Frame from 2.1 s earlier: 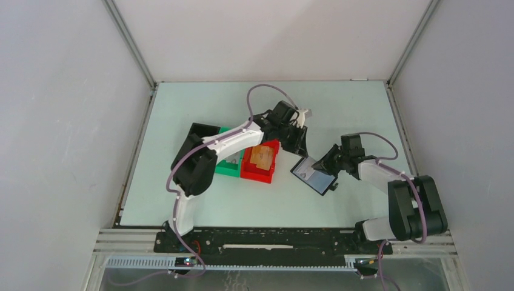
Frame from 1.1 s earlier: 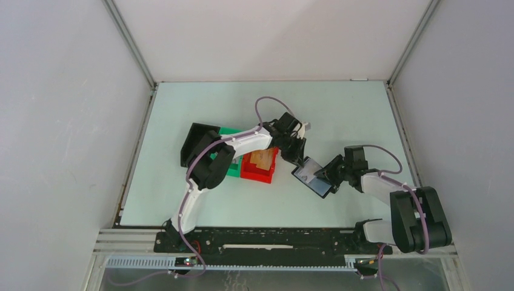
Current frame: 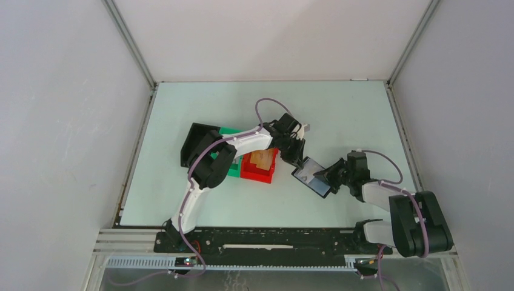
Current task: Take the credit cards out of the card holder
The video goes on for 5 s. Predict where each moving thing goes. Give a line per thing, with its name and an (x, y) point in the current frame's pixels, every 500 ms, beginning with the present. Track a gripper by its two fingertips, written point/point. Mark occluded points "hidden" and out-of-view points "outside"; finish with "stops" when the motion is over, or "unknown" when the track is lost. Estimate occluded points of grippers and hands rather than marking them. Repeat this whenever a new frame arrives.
silver credit card: (309, 170) (314, 172) (318, 176) (325, 177) (324, 171) (315, 163) (308, 160) (302, 161) (291, 160) (247, 152) (227, 151)
robot's left gripper: (301, 168)/(303, 168) (301, 168)/(302, 168) (301, 167)/(302, 168) (299, 166)/(301, 166) (299, 153)/(301, 154) (294, 156)/(297, 156) (300, 155)/(302, 155) (304, 153)/(304, 153) (294, 156)/(294, 156) (234, 136)/(234, 136) (228, 148)/(228, 148)
robot's right gripper: (315, 174)/(315, 174) (322, 175)/(322, 175) (327, 180)/(327, 180) (330, 181)/(330, 181) (331, 173)/(331, 173) (322, 162)/(322, 162) (313, 160)/(313, 160) (311, 159)/(311, 159) (311, 156)/(313, 159) (316, 157)/(319, 161) (316, 159)/(319, 162)

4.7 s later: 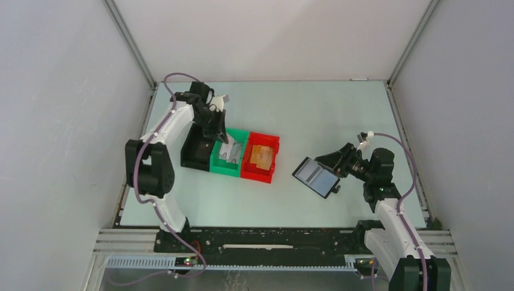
robot's left gripper: (227, 142)/(227, 142) (225, 148)/(228, 148) (244, 126)/(249, 127) (295, 150)/(300, 152) (306, 160)/(312, 162) (307, 166)/(313, 168) (307, 166)/(313, 168) (305, 166)/(311, 168) (305, 166)/(311, 168) (309, 170)/(315, 172) (301, 165)/(307, 168)
robot's right gripper: (316, 158)/(319, 161) (316, 159)/(319, 162) (320, 167)/(321, 168) (330, 175)/(330, 175) (331, 177)/(332, 178) (331, 178)/(332, 179) (332, 178)/(333, 179) (332, 183)/(333, 184) stops

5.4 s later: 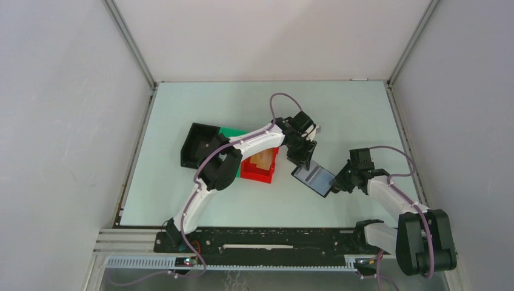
robot's left gripper: (302, 167)/(308, 169) (303, 169)/(309, 171) (301, 168)/(308, 171) (307, 170)/(313, 172) (302, 166)/(309, 168) (303, 168)/(309, 171) (305, 169)/(311, 171) (306, 169)/(312, 171) (312, 169)/(318, 171) stops
robot's right gripper: (331, 183)/(332, 183) (331, 183)/(332, 183) (331, 183)/(332, 183) (331, 183)/(332, 183) (331, 183)/(332, 183) (331, 183)/(332, 184) (331, 183)/(332, 184) (331, 183)/(332, 184) (331, 183)/(332, 183) (331, 181)/(332, 182) (324, 170)/(329, 174)

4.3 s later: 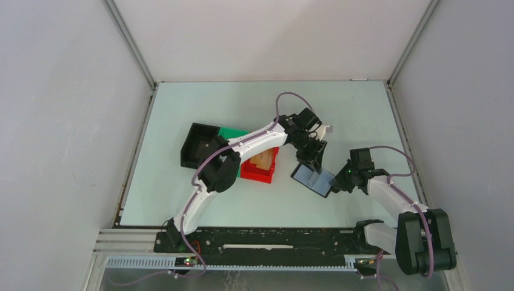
robot's left gripper: (315, 171)/(320, 173) (315, 171)/(321, 173) (315, 171)/(320, 173) (310, 166)/(316, 168) (307, 166)/(314, 168) (307, 166)/(314, 168) (304, 168)/(311, 169) (306, 169)/(312, 171) (306, 170)/(312, 172) (306, 170)/(313, 172) (311, 169)/(317, 171)
robot's right gripper: (331, 182)/(332, 183) (328, 174)/(330, 176) (327, 171)/(332, 177) (335, 171)/(337, 173) (328, 178)/(330, 180) stops

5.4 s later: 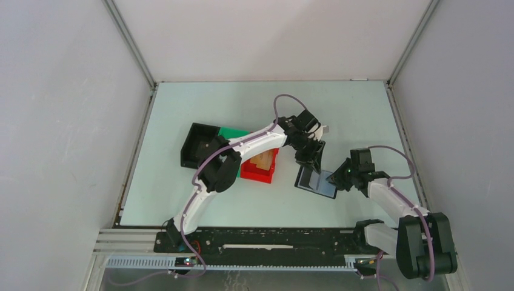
robot's left gripper: (313, 171)/(320, 173) (320, 172)/(326, 173) (319, 169)/(325, 170) (308, 172)/(315, 173) (307, 170)/(314, 171) (307, 171)/(314, 172) (307, 172)/(314, 173) (311, 173)/(318, 174) (316, 172)/(323, 173) (325, 176)/(332, 177) (327, 175)/(334, 176)
robot's right gripper: (327, 179)/(329, 181) (324, 172)/(329, 177) (322, 175)/(326, 180) (327, 181)/(328, 182) (328, 183)/(330, 184) (328, 183)/(330, 184) (328, 182)/(330, 184) (328, 182)/(329, 184) (328, 182)/(330, 183) (336, 181)/(337, 183) (340, 181)/(341, 183)

